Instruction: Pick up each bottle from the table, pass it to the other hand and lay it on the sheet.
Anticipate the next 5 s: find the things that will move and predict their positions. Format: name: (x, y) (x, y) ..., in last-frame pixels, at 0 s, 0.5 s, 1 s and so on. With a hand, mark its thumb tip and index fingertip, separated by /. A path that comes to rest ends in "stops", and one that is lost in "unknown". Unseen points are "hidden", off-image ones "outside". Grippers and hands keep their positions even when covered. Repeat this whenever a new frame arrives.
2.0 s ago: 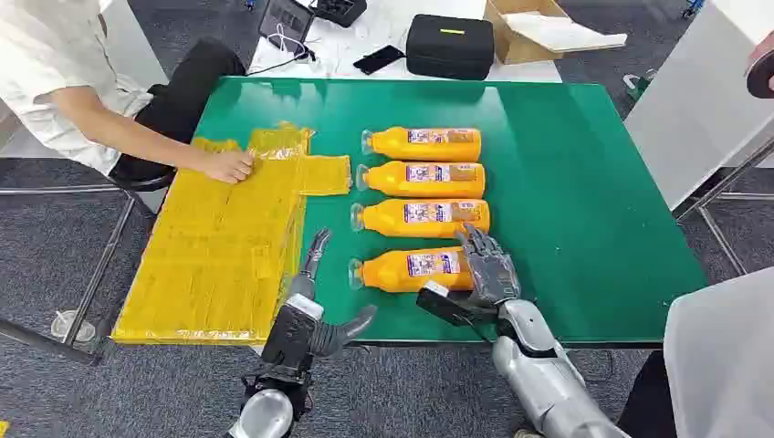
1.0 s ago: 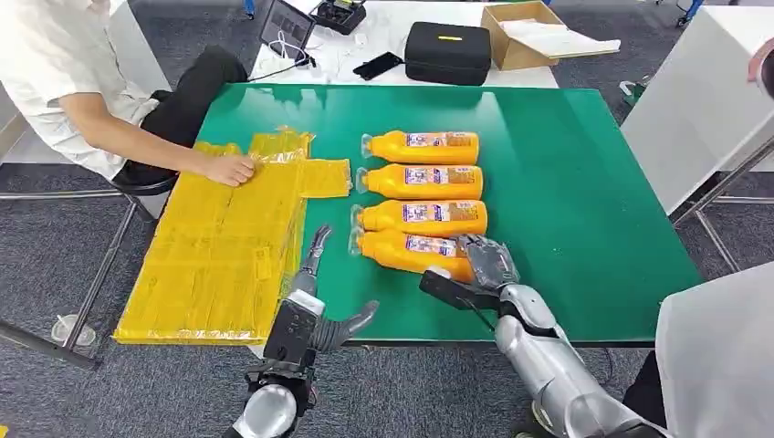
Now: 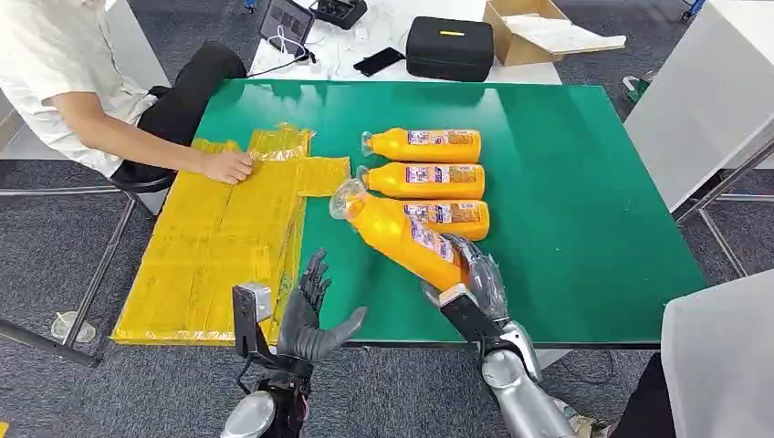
orange detergent bottle: (405, 240) (377, 241) (348, 243) (316, 253) (305, 252) (296, 252) (254, 249) (225, 226) (216, 234) (224, 253) (230, 254)
white handheld controller: hidden hidden hidden hidden hidden hidden (708, 109) (648, 145) (608, 185) (614, 200) (631, 203)
left robot hand: (364, 310)/(323, 250) (357, 297)/(323, 248) (349, 285)/(324, 246) (342, 268)/(308, 228) (337, 257)/(303, 211) (330, 258)/(299, 223) (292, 260)/(243, 232) (257, 241)/(205, 211) (239, 256)/(216, 210) (242, 279)/(245, 220) (246, 282)/(260, 216)
right robot hand: (423, 284)/(445, 236) (398, 287)/(417, 236) (372, 290)/(388, 236) (342, 302)/(353, 246) (331, 303)/(344, 245) (357, 301)/(380, 240) (489, 272)/(565, 239) (572, 304)/(678, 252) (575, 298)/(660, 250) (534, 265)/(615, 238) (508, 257)/(601, 234)
human hand on the right: outside outside outside outside outside outside (740, 51)/(657, 82) (661, 91)/(609, 108) (608, 138)/(579, 145) (606, 158)/(580, 172) (614, 165)/(590, 184)

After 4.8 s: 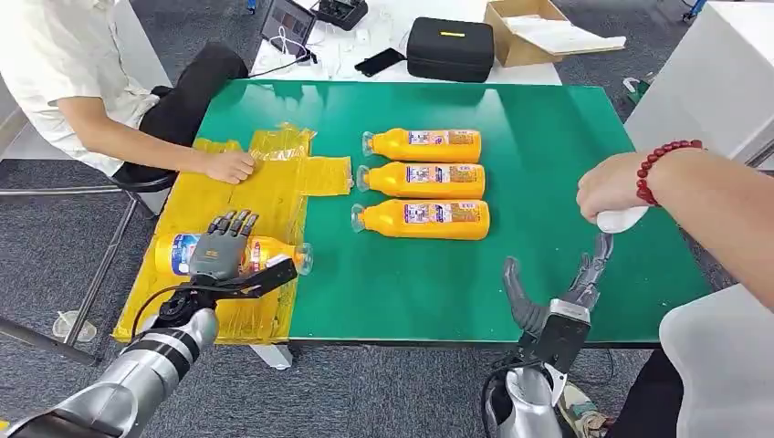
orange detergent bottle: (230, 255) (231, 253) (232, 254) (235, 258) (237, 260) (237, 260) (237, 260) (237, 260) (237, 260) (237, 260) (227, 161)
orange detergent bottle: (423, 219) (423, 219) (423, 219) (423, 219) (423, 219) (423, 219) (423, 219) (424, 254) (428, 269) (427, 267) (422, 264)
white handheld controller: (620, 202) (647, 203) (659, 191) (728, 172) hidden hidden hidden hidden hidden (767, 42) (762, 51)
left robot hand: (246, 282)/(256, 214) (248, 282)/(265, 218) (249, 283)/(266, 220) (251, 287)/(268, 225) (269, 293)/(284, 229) (295, 294)/(299, 223) (308, 290)/(304, 217) (336, 296)/(287, 225) (360, 304)/(311, 230) (377, 305)/(331, 225) (391, 306)/(350, 224)
right robot hand: (510, 256)/(603, 235) (505, 259)/(596, 233) (504, 259)/(593, 235) (501, 259)/(590, 233) (503, 265)/(593, 238) (508, 272)/(599, 245) (510, 273)/(603, 244) (451, 302)/(508, 246) (447, 312)/(483, 246) (439, 302)/(473, 238) (438, 290)/(461, 229)
human hand on the left: (247, 154)/(255, 162) (247, 155)/(255, 163) (246, 155)/(254, 163) (244, 155)/(252, 163) (242, 154)/(250, 162) (278, 173)/(279, 188) (352, 192)/(346, 224) (363, 237)/(356, 259) (374, 233)/(359, 252) (290, 231)/(281, 246) (244, 149)/(236, 173)
human hand on the right: (607, 163)/(582, 182) (625, 167)/(602, 188) (637, 157)/(616, 179) (720, 115)/(699, 131) outside outside outside outside outside outside (767, 58)/(734, 44)

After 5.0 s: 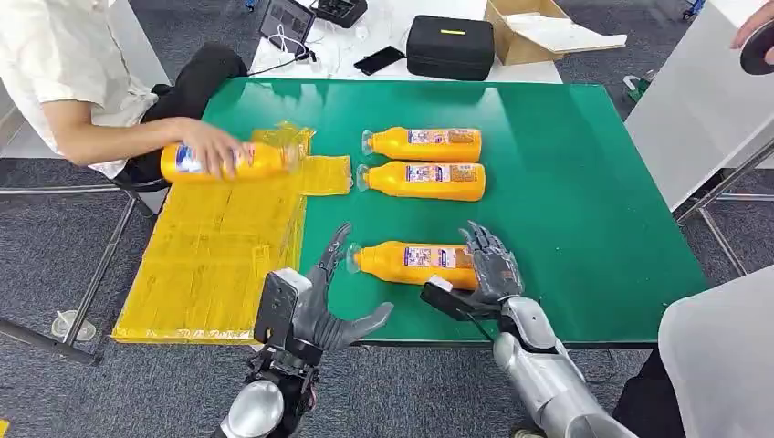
orange detergent bottle: (227, 161) (258, 136) stops
orange detergent bottle: (422, 264) (420, 263) (420, 254) (420, 247) (415, 249) (415, 248) (424, 239) (399, 237) (369, 244) (340, 251) (322, 254)
white handheld controller: (762, 51) (757, 69) (754, 71) (752, 73) hidden hidden hidden hidden hidden hidden hidden
left robot hand: (391, 306)/(350, 224) (395, 306)/(356, 225) (398, 308)/(361, 227) (399, 310)/(364, 228) (395, 310)/(356, 227) (386, 316)/(346, 233) (367, 337)/(331, 260) (358, 323)/(327, 257) (352, 305)/(326, 236) (347, 288)/(324, 216) (344, 276)/(320, 206)
right robot hand: (438, 290)/(461, 229) (435, 288)/(456, 226) (441, 280)/(457, 230) (444, 276)/(457, 235) (438, 291)/(453, 244) (434, 301)/(453, 250) (433, 296)/(466, 246) (415, 297)/(445, 241) (390, 303)/(414, 242) (365, 308)/(384, 244) (349, 311)/(366, 244)
human hand on the left: (244, 149)/(236, 173) (252, 73)/(258, 82) (252, 83)/(258, 91) (251, 90)/(259, 98) (251, 89)/(258, 96) stops
human hand on the right: (767, 58)/(734, 44) (755, 82)/(735, 60) (749, 82)/(729, 66) (745, 81)/(724, 70) outside outside outside outside outside outside outside

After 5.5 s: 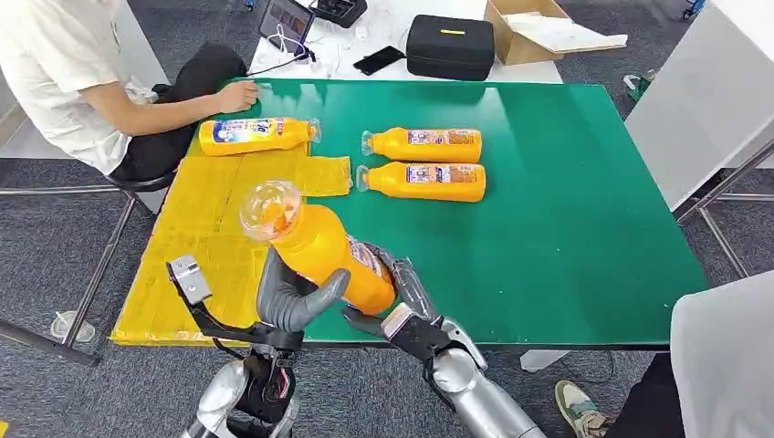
orange detergent bottle: (322, 250) (297, 250) (272, 249) (247, 251) (233, 263) (239, 263) stops
orange detergent bottle: (423, 180) (423, 180) (423, 180) (423, 180) (423, 180) (423, 180) (423, 180) (423, 180) (425, 216) (427, 251) (435, 251)
white handheld controller: hidden hidden hidden (681, 211) (674, 223) (679, 234) hidden hidden hidden (768, 25) (756, 43)
left robot hand: (347, 272)/(312, 212) (320, 272)/(294, 214) (293, 272)/(276, 216) (268, 274)/(261, 221) (261, 284)/(264, 231) (265, 284)/(275, 224) (269, 283)/(283, 223) (285, 254)/(241, 195) (302, 255)/(238, 195) (318, 264)/(249, 203) (328, 268)/(260, 202)
right robot hand: (343, 311)/(366, 244) (422, 295)/(463, 243) (501, 280)/(560, 241) (547, 262)/(626, 230) (488, 246)/(582, 199) (477, 243)/(565, 196) (474, 242)/(558, 196) (470, 253)/(551, 204) (463, 268)/(517, 211) (457, 280)/(483, 217) (459, 274)/(474, 219)
human hand on the left: (250, 83)/(258, 91) (250, 83)/(258, 91) (250, 83)/(258, 91) (250, 83)/(258, 91) (249, 83)/(257, 91) (251, 85)/(259, 93) (199, 40)/(210, 49) (314, 125)/(313, 136) (357, 194)/(356, 209) (369, 235)/(371, 252) (369, 215)/(374, 232)
human hand on the right: outside outside outside (670, 153)/(636, 163) (663, 167)/(629, 176) (666, 177)/(634, 188) (749, 115)/(718, 135) outside outside outside (747, 57)/(728, 39)

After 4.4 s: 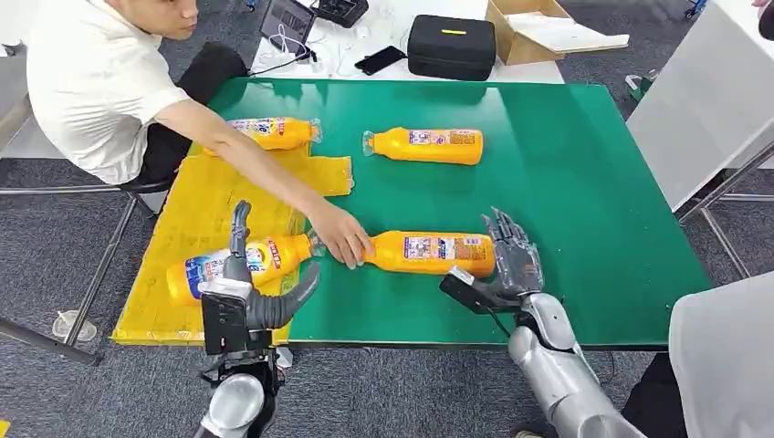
orange detergent bottle: (239, 266) (239, 266) (239, 257) (247, 198) (253, 162) stops
orange detergent bottle: (426, 252) (433, 251) (437, 241) (438, 232) (426, 228) (404, 224) (363, 242) (345, 250) (332, 256) (339, 258) (325, 259)
white handheld controller: (770, 22) (758, 39) (753, 56) hidden hidden hidden hidden hidden hidden hidden hidden
left robot hand: (316, 264)/(247, 203) (326, 267)/(258, 202) (338, 268)/(273, 198) (351, 269)/(290, 199) (360, 280)/(309, 212) (366, 297)/(329, 232) (367, 296)/(333, 238) (360, 288)/(330, 221) (356, 282)/(325, 211) (363, 280)/(319, 226) (352, 278)/(298, 235)
right robot hand: (457, 281)/(485, 217) (459, 276)/(475, 218) (461, 266)/(470, 220) (465, 266)/(471, 222) (450, 273)/(461, 224) (422, 279)/(443, 226) (384, 298)/(400, 239) (368, 308)/(381, 245) (354, 319)/(367, 251) (346, 334)/(373, 262) (361, 324)/(390, 245)
human hand on the left: (369, 240)/(370, 256) (369, 219)/(374, 236) (320, 227)/(309, 242) (290, 189)/(275, 202) outside outside outside outside outside (242, 76)/(249, 83) (243, 77)/(251, 84)

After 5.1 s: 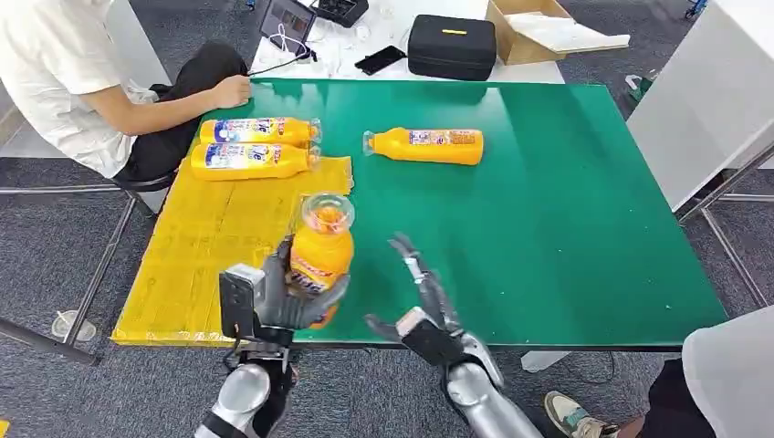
orange detergent bottle: (319, 259) (240, 259) (185, 259) (201, 259) (217, 260) (227, 260) stops
orange detergent bottle: (424, 145) (424, 145) (424, 145) (424, 145) (424, 145) (424, 145) (424, 145) (424, 145) (425, 153) (418, 202) (424, 269)
white handheld controller: hidden hidden (712, 203) (724, 197) (736, 191) (756, 175) hidden hidden hidden hidden hidden
left robot hand: (347, 277)/(291, 236) (259, 279)/(229, 230) (200, 278)/(192, 225) (217, 280)/(218, 224) (235, 282)/(244, 223) (248, 282)/(262, 222) (275, 272)/(287, 214) (318, 270)/(327, 205) (353, 283)/(349, 200) (369, 296)/(327, 208) (360, 287)/(305, 211)
right robot hand: (368, 318)/(394, 238) (503, 290)/(599, 250) (611, 270)/(759, 261) (575, 266)/(701, 247) (539, 261)/(643, 233) (516, 258)/(606, 224) (514, 260)/(603, 226) (514, 262)/(602, 230) (506, 268)/(590, 230) (464, 293)/(519, 232) (455, 301)/(485, 236)
human hand on the left: (243, 77)/(252, 85) (243, 77)/(252, 85) (243, 77)/(252, 85) (245, 79)/(253, 86) (247, 80)/(255, 88) (247, 80)/(255, 87) (238, 72)/(245, 82) (282, 84)/(283, 98) (371, 134)/(363, 151) (376, 200)/(375, 223) (370, 244)/(368, 272)
human hand on the right: outside outside (693, 146)/(662, 168) (703, 145)/(673, 166) (712, 144)/(684, 164) (741, 123)/(715, 141) outside outside outside outside outside

